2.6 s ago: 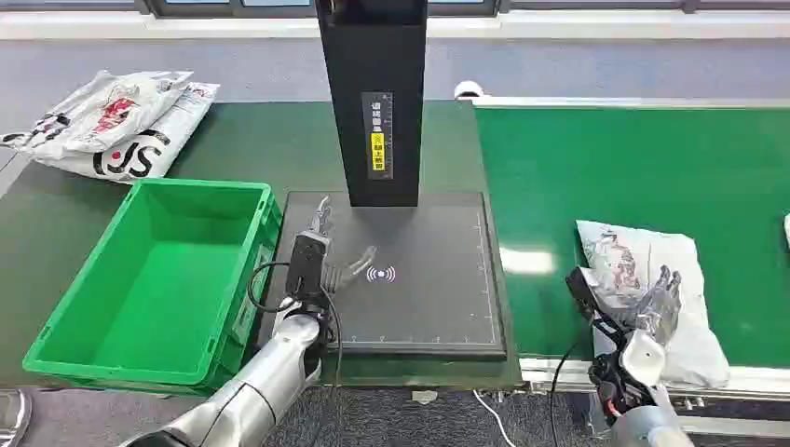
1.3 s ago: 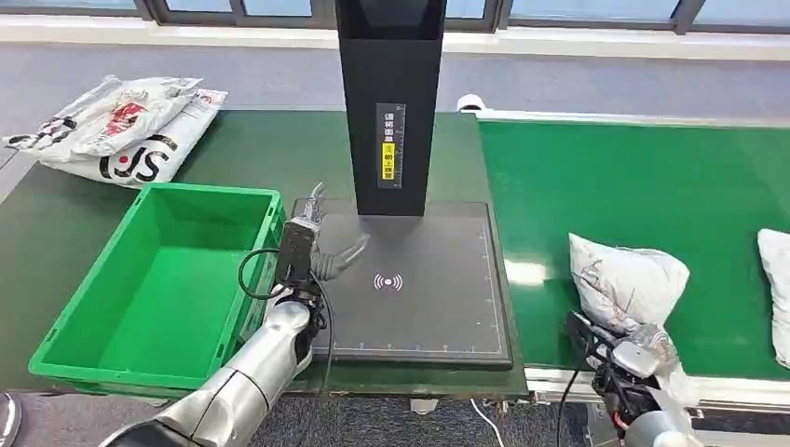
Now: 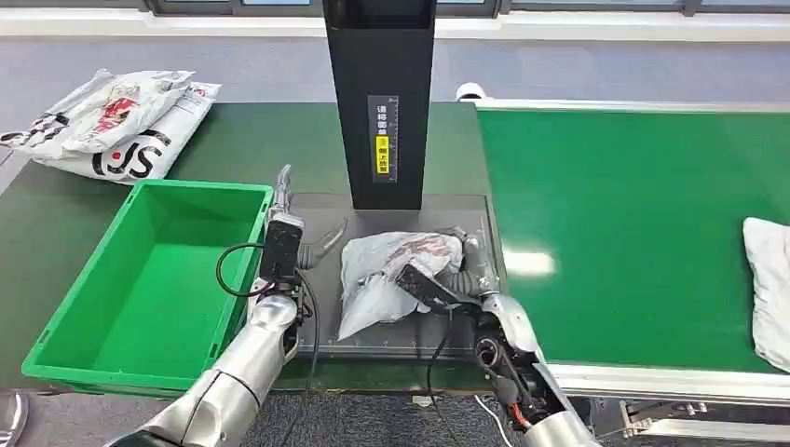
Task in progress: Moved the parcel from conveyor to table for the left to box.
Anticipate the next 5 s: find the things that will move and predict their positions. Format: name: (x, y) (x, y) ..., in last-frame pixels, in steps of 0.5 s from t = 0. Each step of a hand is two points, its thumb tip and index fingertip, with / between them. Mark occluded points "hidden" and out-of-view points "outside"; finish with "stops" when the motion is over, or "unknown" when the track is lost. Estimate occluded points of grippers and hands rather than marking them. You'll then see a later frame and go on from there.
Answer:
white parcel with red print: (397, 278) (379, 286) (365, 291) (370, 284) (422, 286) (421, 287) (423, 284) (417, 266) (367, 231) (281, 185) (206, 207)
white parcel with red print: (776, 295) (772, 295) (768, 295) (765, 296) (762, 296) (756, 297) (749, 298) (740, 298) (732, 297) (722, 297) (713, 296)
left robot hand: (344, 221)/(289, 165) (348, 218)/(294, 162) (355, 219)/(303, 162) (372, 235)/(330, 173) (405, 306)/(395, 232) (400, 317)/(395, 242) (401, 318)/(398, 259) (395, 284)/(388, 250) (339, 227)/(320, 200) (247, 178)/(210, 161) (169, 208)/(130, 192)
right robot hand: (426, 265)/(454, 230) (407, 286)/(431, 230) (399, 298)/(423, 224) (432, 274)/(475, 194) (535, 221)/(553, 183) (539, 220)/(560, 182) (541, 215)/(564, 178) (540, 210)/(563, 174) (538, 215)/(562, 180) (538, 226)/(563, 193) (544, 243)/(570, 211)

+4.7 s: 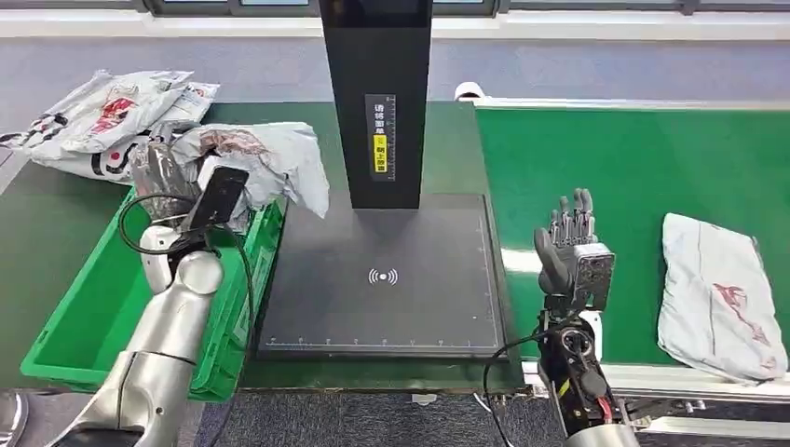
white parcel with red print: (247, 167) (179, 235) (175, 274) (179, 255) (200, 233) (216, 237) (197, 245) (191, 243) (185, 242) (179, 241) (164, 245)
white parcel with red print: (718, 296) (709, 296) (700, 297) (690, 298) (681, 297) (670, 295) (660, 295) (651, 294) (641, 293) (632, 293) (618, 291)
left robot hand: (210, 158)/(165, 146) (142, 242)/(106, 222) (129, 259)/(67, 238) (131, 229)/(49, 204) (173, 196)/(102, 162) (228, 200)/(183, 161) (160, 211)/(118, 179) (151, 210)/(100, 165) (142, 209)/(82, 151) (133, 207)/(64, 137) (99, 185)/(37, 132)
right robot hand: (538, 230)/(563, 198) (548, 252)/(574, 220) (545, 257)/(571, 224) (544, 259)/(570, 227) (548, 263)/(573, 235) (542, 267)/(568, 241) (552, 269)/(570, 248) (579, 272)/(579, 248) (607, 274)/(588, 247) (634, 277)/(596, 247) (638, 279)/(599, 248)

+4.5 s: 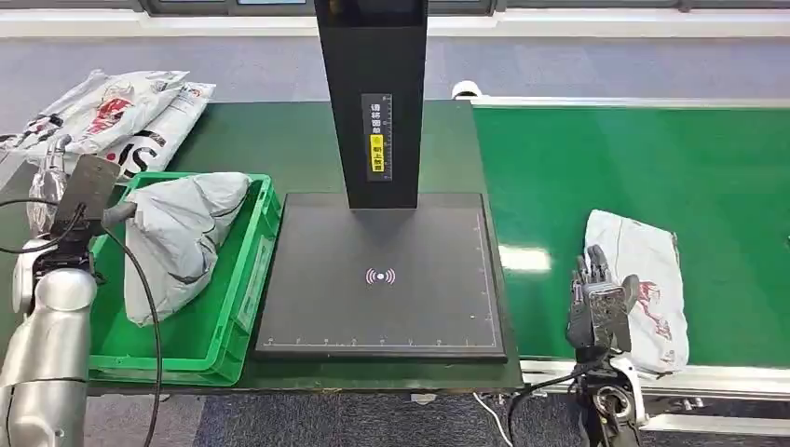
white parcel with red print: (179, 241) (164, 245) (154, 247) (99, 260) (94, 273) (122, 284) (133, 284) (98, 269) (141, 290) (160, 294) (167, 290)
white parcel with red print: (632, 293) (618, 291) (610, 291) (599, 291) (591, 292) (580, 292) (571, 291) (561, 290) (552, 289) (549, 291) (547, 293)
white parcel with faded red print: hidden (786, 243) (784, 248) (781, 252) (780, 257) (778, 262) (775, 265) (772, 272) (769, 279) (768, 286) (768, 293)
left robot hand: (133, 207)/(64, 137) (99, 185)/(37, 132) (101, 200)/(15, 146) (66, 216)/(6, 174) (91, 231)/(14, 169) (132, 222)/(74, 161) (145, 199)/(112, 157) (57, 225)/(28, 164) outside outside (225, 186)/(197, 114)
right robot hand: (634, 277)/(596, 247) (638, 279)/(599, 248) (633, 278)/(595, 248) (636, 288)/(597, 257) (638, 296)/(597, 264) (640, 294)/(600, 261) (643, 293)/(601, 259) (646, 292)/(605, 260) (644, 289)/(604, 259) (632, 286)/(605, 256) (617, 282)/(607, 253)

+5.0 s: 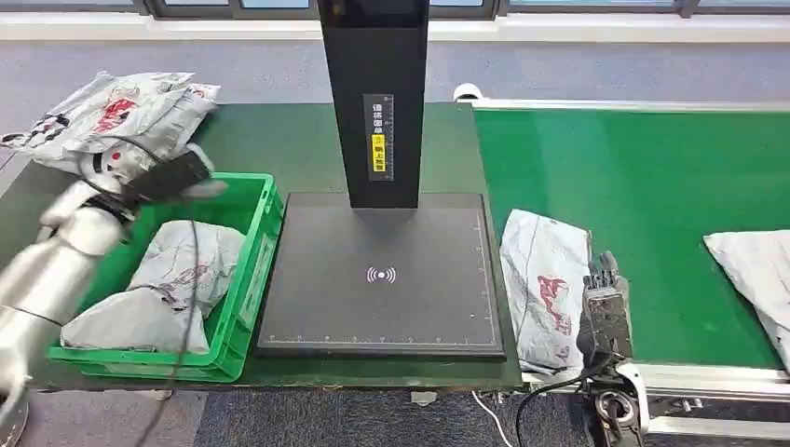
white parcel with red print: (167, 290) (169, 286) (172, 282) (185, 257) (178, 274) (175, 280) stops
white parcel with red print: (547, 293) (543, 292) (539, 292) (537, 291) (529, 289) (523, 287) (539, 245) (561, 192) (583, 140) stops
white parcel with faded red print: (768, 293) (764, 296) (761, 299) (754, 303) (744, 303) (730, 302) (726, 302) (725, 303) (723, 304) (717, 305) (710, 305)
left robot hand: (225, 186)/(197, 114) (290, 198)/(264, 128) (356, 210)/(330, 143) (373, 221)/(342, 164) (372, 225)/(338, 172) (373, 226)/(341, 173) (366, 226)/(331, 173) (357, 225)/(318, 174) (347, 225)/(305, 174) stops
right robot hand: (617, 282)/(607, 253) (600, 274)/(623, 249) (584, 267)/(639, 245) (546, 278)/(607, 261) (520, 289)/(561, 274) (511, 285)/(543, 283) (531, 259)/(563, 253) (557, 228)/(591, 215) (583, 198)/(620, 177) stops

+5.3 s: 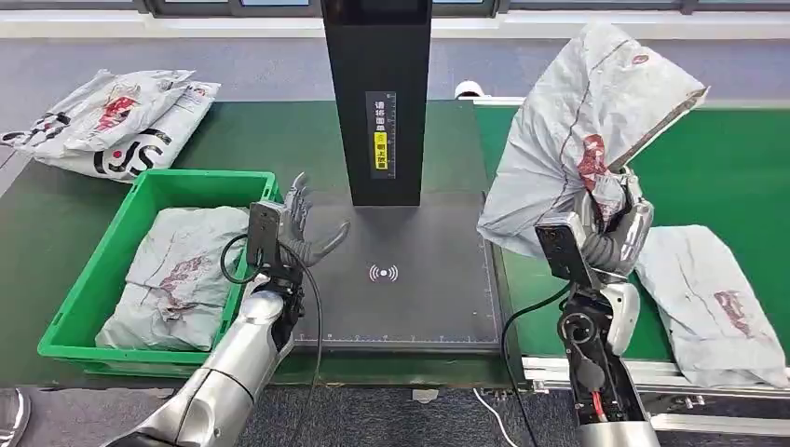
white parcel with red print: (581, 138) (581, 138) (581, 138) (488, 220) (421, 274) (424, 273) (434, 272) (444, 271) (447, 271) (453, 274) (469, 280)
white parcel with faded red print: (706, 305) (697, 305) (688, 305) (676, 304) (665, 304) (655, 304) (646, 303) (637, 303) (628, 303) (619, 303) (626, 302)
left robot hand: (347, 225)/(305, 174) (347, 223)/(305, 174) (347, 222)/(305, 174) (345, 220)/(300, 172) (343, 219)/(297, 170) (352, 224)/(307, 172) (366, 234)/(326, 175) (381, 244)/(344, 178) (408, 298)/(396, 234) (434, 349)/(443, 293) (438, 333)/(437, 300)
right robot hand: (583, 198)/(618, 174) (583, 198)/(618, 174) (583, 198)/(618, 174) (498, 245)/(527, 225) (437, 280)/(462, 262) (445, 269)/(478, 242) (465, 249)/(510, 208) (485, 229)/(542, 174) (517, 219)/(579, 170) (543, 212)/(607, 174) (538, 214)/(599, 176)

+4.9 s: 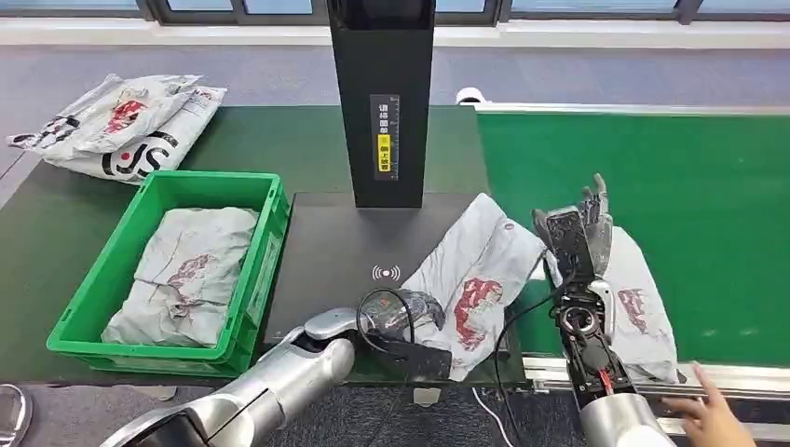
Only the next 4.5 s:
white parcel with red print: (470, 285) (463, 257) (428, 223) (337, 170) (212, 167) (176, 228) (183, 257) (186, 257) stops
white parcel with faded red print: (612, 303) (683, 298) (751, 290) (744, 291) (737, 291) (729, 291) (722, 291) (714, 291) (706, 290) (699, 290)
left robot hand: (442, 346)/(441, 311) (423, 284)/(422, 253) (407, 243)/(391, 198) (346, 189)/(297, 131) (207, 177)/(151, 143) (173, 212)/(117, 207) (194, 232)/(142, 231) (157, 218)/(105, 202) (121, 204)/(69, 173) (197, 209)/(172, 161)
right robot hand: (537, 212)/(597, 174) (542, 221)/(604, 184) (545, 226)/(608, 191) (544, 244)/(610, 212) (553, 254)/(620, 223) (557, 252)/(621, 221) (559, 252)/(623, 221) (560, 261)/(624, 230) (560, 270)/(624, 239) (569, 264)/(639, 234)
human hand on the right: (695, 366)/(664, 400) (759, 325)/(742, 346) outside outside outside outside outside outside outside outside

